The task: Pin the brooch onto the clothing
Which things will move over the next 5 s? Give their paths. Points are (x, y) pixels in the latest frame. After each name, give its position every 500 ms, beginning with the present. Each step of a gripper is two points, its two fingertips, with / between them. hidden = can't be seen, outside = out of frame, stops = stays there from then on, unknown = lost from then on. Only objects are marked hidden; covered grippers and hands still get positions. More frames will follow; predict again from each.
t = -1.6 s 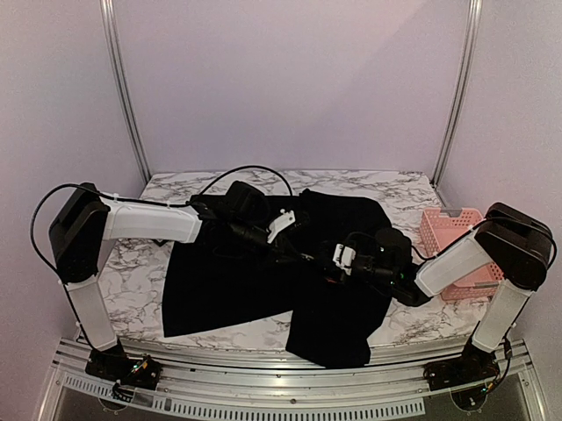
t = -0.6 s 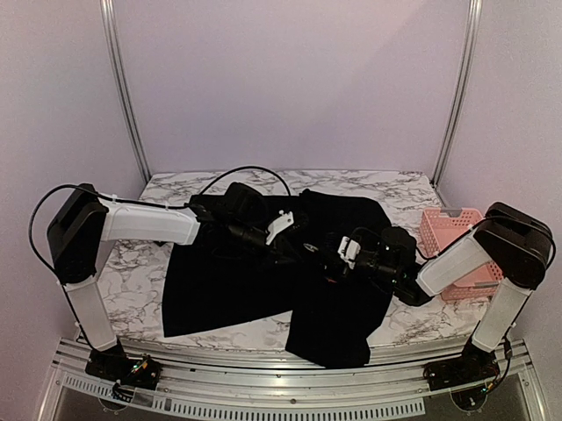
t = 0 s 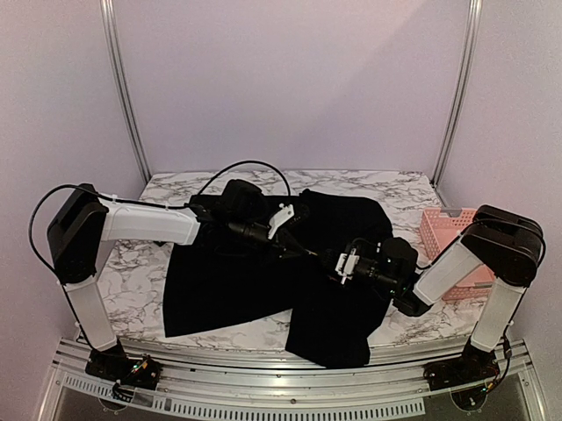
robot's left gripper: (305, 254)/(305, 254) (305, 254)/(305, 254) (306, 256)/(306, 256) (308, 255)/(308, 255) (307, 255)/(307, 264) (293, 246)/(294, 264) (298, 249)/(296, 263) (308, 257)/(307, 264) (306, 262)/(306, 267) (307, 263)/(307, 263) (309, 260)/(309, 261)
robot's right gripper: (314, 255)/(314, 255) (317, 256)/(317, 256) (318, 259)/(318, 259) (317, 258)/(317, 258) (319, 257)/(319, 257) (317, 266)/(317, 265) stops

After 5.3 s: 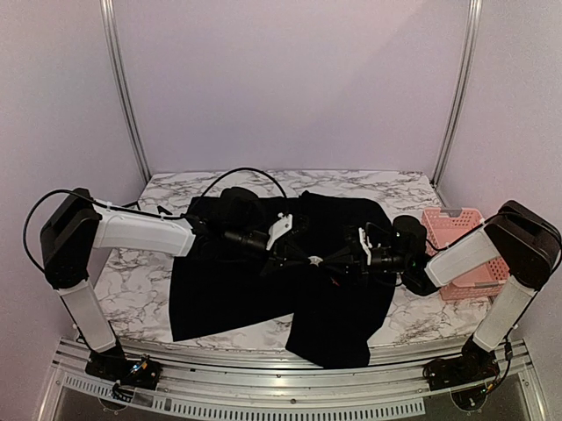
robot's right gripper: (319, 265)/(319, 265) (320, 267)/(320, 267) (316, 270)/(315, 264) (316, 284)/(314, 263) (312, 273)/(312, 263) (312, 269)/(312, 263) (314, 264)/(314, 262) (315, 262)/(315, 261) (317, 264)/(317, 261) (321, 265)/(321, 259) (321, 274)/(320, 261)

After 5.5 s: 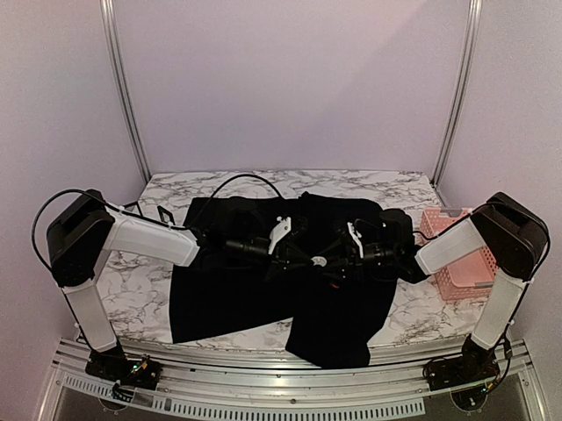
grey and yellow round brooch: (319, 261) (319, 259) (319, 254) (318, 254) (318, 252) (319, 249) (322, 249) (323, 252) (319, 264) (316, 276) (315, 280)
robot's left gripper: (313, 263)/(313, 264) (313, 262)/(313, 262) (313, 258)/(313, 259) (313, 259)/(313, 259) (312, 257)/(312, 257) (313, 254)/(313, 254) (315, 253)/(315, 254) (318, 256)/(318, 256) (318, 273)/(318, 273) (307, 285)/(307, 285) (309, 282)/(309, 283)
robot's right gripper: (317, 273)/(316, 259) (316, 268)/(315, 260) (317, 263)/(317, 259) (316, 262)/(316, 260) (316, 259)/(316, 257) (318, 255)/(318, 253) (322, 255)/(321, 252) (324, 259)/(322, 253) (326, 273)/(324, 263) (327, 292)/(323, 277) (317, 296)/(314, 282)

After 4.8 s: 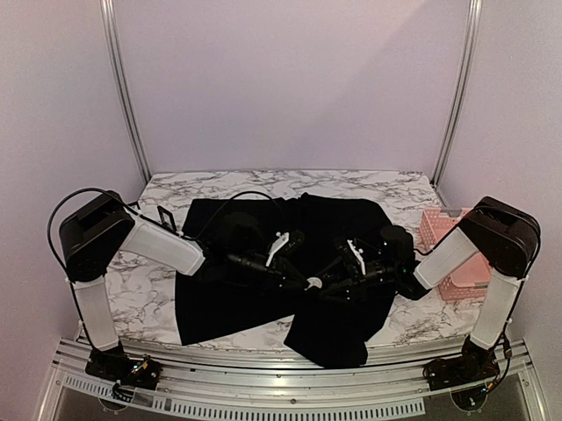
grey and yellow round brooch: (314, 282) (316, 278) (316, 277) (316, 277) (314, 278) (313, 277) (315, 279) (317, 285) (315, 295) (318, 287) (316, 269)
orange round brooch: hidden (335, 286) hidden hidden hidden hidden hidden (334, 286) (334, 284) (339, 279) (343, 267)
robot's left gripper: (308, 284)/(308, 284) (310, 281)/(310, 281) (311, 281)/(311, 281) (311, 282)/(311, 283) (310, 283)/(310, 283) (309, 281)/(309, 281) (310, 281)/(310, 281) (312, 289)/(312, 289) (306, 300)/(298, 322) (270, 258)/(267, 280) (193, 278)/(188, 293)
robot's right gripper: (320, 297)/(316, 279) (313, 288)/(311, 278) (314, 285)/(312, 279) (313, 285)/(312, 280) (313, 285)/(312, 282) (312, 283)/(312, 281) (315, 283)/(315, 280) (325, 286)/(323, 279) (334, 237)/(342, 236) (358, 234)/(370, 235) (374, 203)/(385, 203)

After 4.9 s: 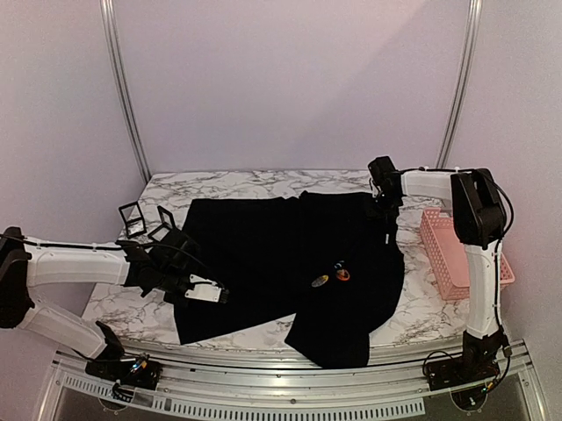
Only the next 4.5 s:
grey and yellow round brooch: (320, 281) (309, 265) (302, 266) (305, 270) (306, 275) (306, 279) stops
orange round brooch: (342, 275) (343, 264) (343, 262) (347, 266) (349, 271) stops
robot's left gripper: (201, 283)/(197, 299) (185, 268)/(177, 287) (210, 198)/(214, 214) (207, 201)/(214, 213) (199, 183)/(206, 193) (202, 175)/(212, 190) (195, 226)/(202, 240) (174, 261)/(180, 275) (164, 258)/(174, 278) (113, 194)/(147, 201)
robot's right gripper: (369, 216)/(380, 216) (380, 192)/(390, 191) (346, 196)/(353, 194) (368, 303)/(368, 303) (379, 315)/(379, 315) (377, 302)/(378, 303) (377, 230)/(377, 230) (389, 220)/(389, 220) (384, 212)/(394, 213) (423, 154)/(451, 160)

